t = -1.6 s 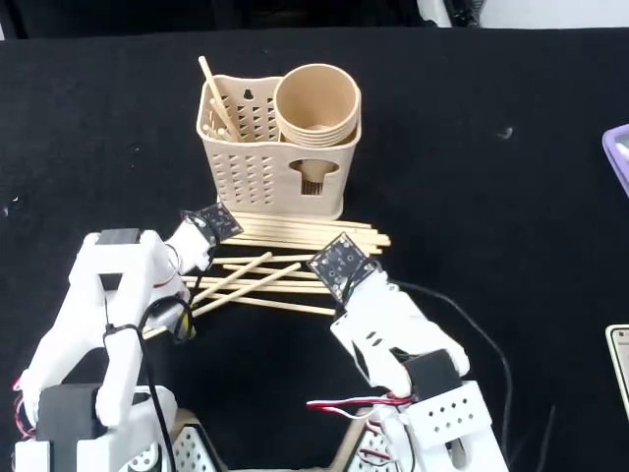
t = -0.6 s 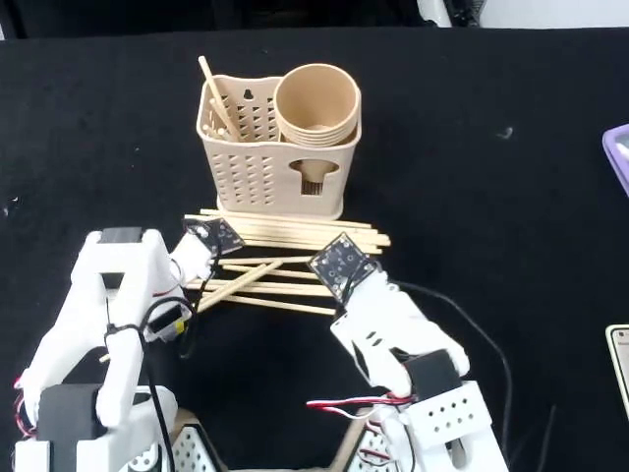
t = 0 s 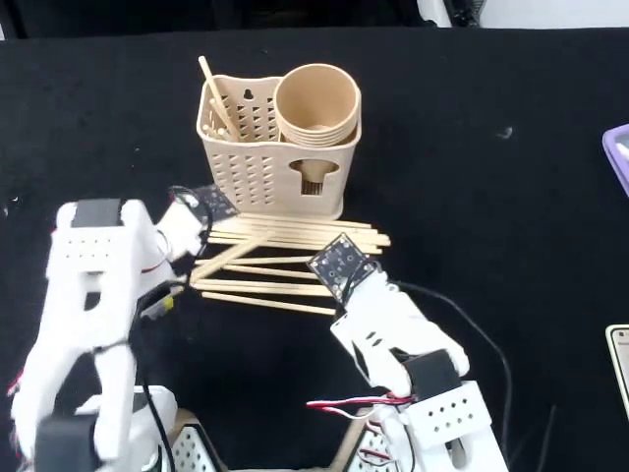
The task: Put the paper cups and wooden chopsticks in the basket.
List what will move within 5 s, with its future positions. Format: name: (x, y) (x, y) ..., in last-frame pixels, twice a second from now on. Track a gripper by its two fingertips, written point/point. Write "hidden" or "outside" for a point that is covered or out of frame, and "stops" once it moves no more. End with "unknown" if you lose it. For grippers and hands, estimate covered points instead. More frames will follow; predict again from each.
wooden chopstick: (187, 282) (176, 198) (166, 113) (190, 55) (213, 62) (234, 106) (232, 138) (228, 149) stops
wooden chopstick: (197, 275) (184, 193) (172, 111) (195, 55) (218, 62) (240, 104) (254, 115) stops
left gripper: (160, 293)/(170, 303) (160, 206)/(174, 210) (160, 119)/(178, 118) (186, 57)/(207, 52) (211, 68)/(230, 64) (213, 75)/(243, 69) (187, 116)/(222, 116) (157, 198)/(191, 198) (134, 280)/(164, 276) stops
right gripper: (349, 317)/(366, 305) (370, 306)/(389, 299) (392, 296)/(412, 293) (405, 290)/(427, 290) (405, 290)/(427, 290) (405, 290)/(427, 290) (405, 290)/(427, 290) (384, 300)/(407, 292) (352, 312)/(376, 294) (335, 307)/(356, 287) (317, 303)/(335, 281)

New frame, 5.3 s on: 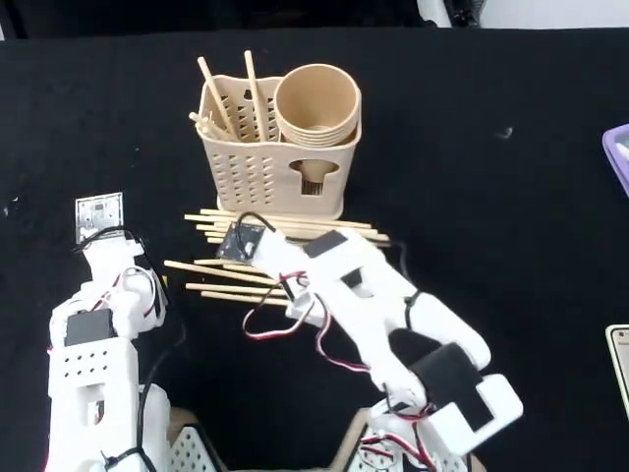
wooden chopstick: (252, 278) (271, 284) (291, 289) (311, 295) (320, 292) (330, 288) (339, 285) (287, 199) (236, 113) (209, 69) (220, 89)
wooden chopstick: (276, 292) (295, 302) (314, 312) (332, 322) hidden hidden hidden hidden hidden (203, 60) (212, 93)
right gripper: (307, 300)/(322, 277) (318, 309)/(332, 290) (330, 318)/(341, 304) (342, 327)/(351, 317) (336, 313)/(346, 303) (330, 299)/(340, 289) (324, 285)/(335, 275) (273, 196)/(286, 187) (221, 107)/(236, 98) (205, 80)/(223, 69) (242, 144)/(266, 129)

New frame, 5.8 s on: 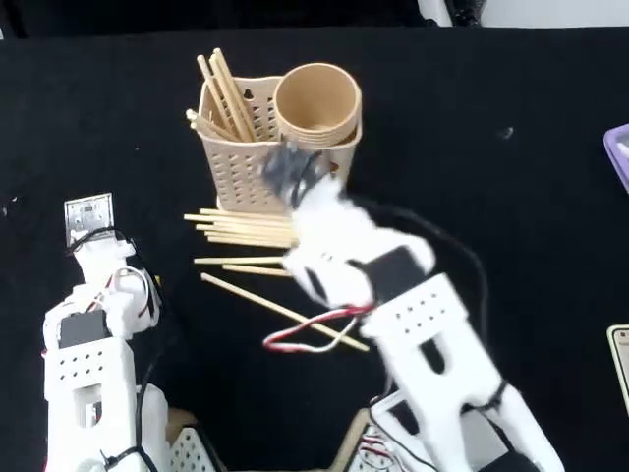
wooden chopstick: (285, 312) (285, 312) (285, 310) (286, 303) (287, 297) stops
right gripper: (303, 246)/(334, 224) (314, 318)/(339, 290) (310, 327)/(333, 297) (315, 312)/(336, 284) (329, 296)/(347, 270) (359, 283)/(379, 258) (371, 277)/(391, 254) (375, 273)/(396, 251) (390, 250)/(418, 235) (406, 227)/(440, 219) (392, 225)/(427, 219)

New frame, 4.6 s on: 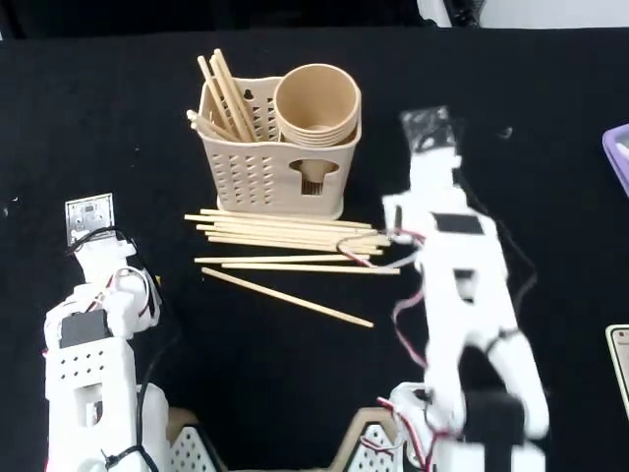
beige plastic basket: (279, 147) (279, 147) (279, 147) (279, 147) (280, 146) (250, 154) (246, 157) (242, 159) (245, 159) (251, 158) (257, 158)
stack of paper cups: (316, 114) (316, 114) (316, 114) (316, 113) (316, 110) (284, 124) (278, 128) (272, 133) (275, 133) (280, 132) (288, 131)
wooden chopstick: (228, 149) (228, 149) (228, 149) (228, 149) (228, 149) (199, 142) (195, 140) (192, 138) (196, 138) (201, 138) (207, 140)
wooden chopstick: (243, 116) (243, 116) (243, 116) (242, 116) (242, 115) (222, 115) (220, 115) (218, 114) (223, 114) (229, 114) (236, 115)
wooden chopstick: (239, 120) (239, 120) (239, 120) (238, 120) (238, 119) (217, 119) (214, 119) (211, 119) (216, 119) (223, 118) (230, 119)
wooden chopstick: (226, 146) (226, 146) (226, 146) (226, 146) (226, 146) (199, 139) (196, 137) (193, 135) (197, 135) (203, 136) (209, 138)
wooden chopstick: (287, 297) (287, 297) (287, 297) (287, 297) (287, 297) (287, 297) (274, 310) (260, 324) stops
wooden chopstick: (282, 260) (282, 260) (282, 260) (282, 260) (282, 260) (276, 276) stops
wooden chopstick: (311, 268) (311, 268) (311, 268) (311, 268) (311, 268) (308, 288) (308, 292) stops
wooden chopstick: (294, 246) (294, 246) (294, 246) (294, 246) (294, 247) (290, 277) (288, 283) (286, 289) stops
wooden chopstick: (271, 224) (268, 224) (266, 224) (264, 225) (264, 225) (259, 251) stops
wooden chopstick: (286, 218) (286, 218) (286, 218) (286, 219) (287, 220) (286, 253) stops
wooden chopstick: (284, 234) (284, 234) (284, 234) (284, 234) (284, 235) (277, 263) stops
wooden chopstick: (300, 230) (300, 230) (300, 230) (300, 231) (300, 232) (295, 265) stops
wooden chopstick: (299, 239) (299, 239) (299, 239) (299, 240) (299, 241) (292, 271) (288, 274) (284, 276) stops
left gripper: (130, 282)/(159, 278) (130, 282)/(159, 278) (130, 282)/(159, 278) (130, 282)/(159, 278) (130, 282)/(159, 278) (130, 282)/(159, 278) (104, 235)/(132, 231) (78, 188)/(106, 184) (96, 169)/(123, 167) (126, 157)/(151, 156) (145, 151)/(169, 151)
right gripper: (409, 222)/(444, 216) (388, 226)/(422, 220) (368, 229)/(400, 223) (359, 231)/(389, 225) (359, 232)/(385, 226) (344, 281)/(371, 270) (357, 263)/(387, 254) (371, 245)/(402, 237) (360, 224)/(389, 218) (342, 203)/(368, 199) (334, 191)/(358, 188)

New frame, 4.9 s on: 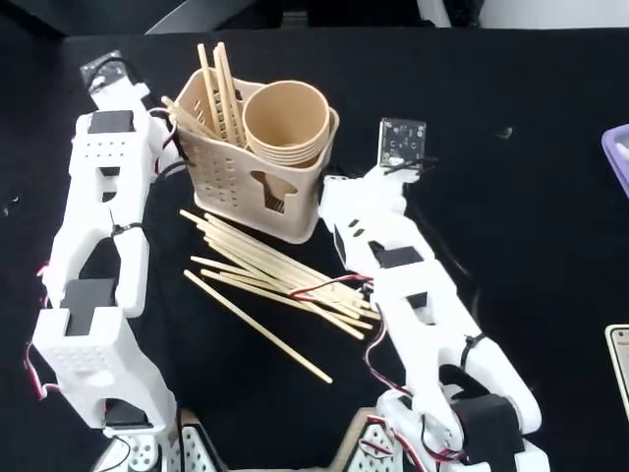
beige plastic basket: (255, 157) (264, 160) (271, 161) stops
stack of paper cups: (285, 132) (298, 130) (308, 129) stops
wooden chopstick: (205, 139) (213, 146) (218, 151) stops
wooden chopstick: (207, 137) (214, 144) (220, 150) stops
wooden chopstick: (275, 281) (275, 281) (275, 281) (275, 281) (275, 283) (274, 284) (272, 287) (275, 292) (274, 294) stops
wooden chopstick: (308, 296) (308, 296) (308, 296) (307, 296) (306, 297) (305, 299) (299, 303) (294, 306) (300, 313) (309, 320) (311, 326)
wooden chopstick: (286, 290) (286, 290) (286, 290) (284, 293) (274, 306) (263, 319) stops
wooden chopstick: (276, 267) (276, 267) (276, 267) (276, 268) (276, 268) (275, 269) (271, 273) (271, 273) (275, 283) (279, 295) (274, 295)
wooden chopstick: (291, 266) (291, 266) (291, 266) (291, 267) (291, 268) (291, 270) (292, 276) (297, 279) (304, 282) (311, 286) (323, 288)
wooden chopstick: (283, 276) (283, 276) (283, 276) (283, 277) (283, 278) (283, 280) (286, 287) (302, 293) (308, 297) (313, 301) (317, 306)
left gripper: (149, 147)/(173, 147) (128, 166)/(153, 164) (112, 194)/(140, 190) (120, 246)/(148, 242) (120, 254)/(148, 250) (120, 262)/(148, 258) stops
right gripper: (328, 187)/(352, 183) (359, 210)/(385, 207) (384, 242)/(411, 237) (381, 304)/(407, 283) (360, 322)/(385, 295) (338, 340)/(364, 308) (341, 331)/(364, 298) (378, 344)/(398, 312) (371, 340)/(389, 312) (353, 332)/(368, 308) (350, 324)/(363, 305)

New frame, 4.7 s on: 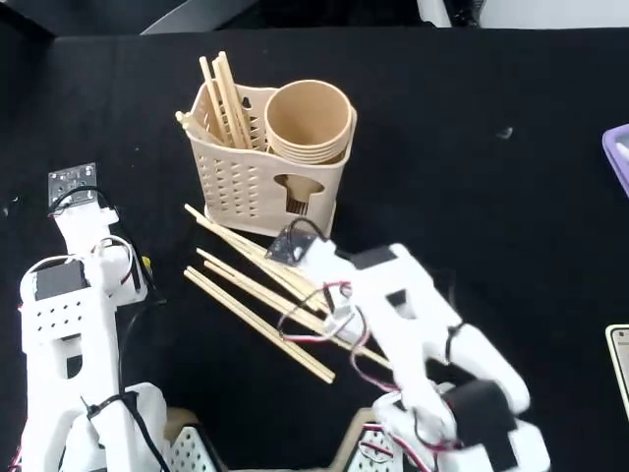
wooden chopstick: (258, 326) (258, 326) (258, 326) (258, 326) (258, 326) (258, 326) (258, 326) (258, 326) (258, 326) (260, 321) (262, 315)
wooden chopstick: (261, 322) (261, 322) (261, 322) (261, 322) (261, 322) (261, 322) (261, 322) (261, 322) (261, 322) (264, 314) (266, 305)
wooden chopstick: (275, 264) (277, 262) (276, 254) (261, 217) (255, 252) (263, 261) (266, 259) (268, 256) stops
wooden chopstick: (281, 300) (269, 292) (258, 286) (257, 283) (258, 279) (264, 281) (265, 281) (265, 281) (265, 281) (266, 279) (267, 276)
wooden chopstick: (314, 287) (328, 288) (342, 286) (350, 267) (330, 281) (330, 277) (332, 273) stops
wooden chopstick: (314, 303) (319, 308) (320, 305) (310, 275) (304, 301) (298, 356) (298, 371) (299, 374) (300, 378) (289, 352) (275, 319)
left gripper: (120, 264)/(147, 260) (120, 264)/(147, 260) (120, 264)/(147, 260) (120, 264)/(147, 260) (120, 264)/(147, 260) (120, 264)/(147, 260) (104, 261)/(131, 256) (83, 258)/(110, 251) (63, 255)/(90, 246) stops
right gripper: (346, 329)/(360, 307) (352, 321)/(365, 304) (358, 310)/(369, 298) (360, 289)/(372, 277) (341, 315)/(361, 295) (328, 328)/(361, 292) (317, 350)/(345, 313) (306, 376)/(325, 341) (295, 402)/(305, 370) (296, 395)/(306, 363) (301, 380)/(313, 348)

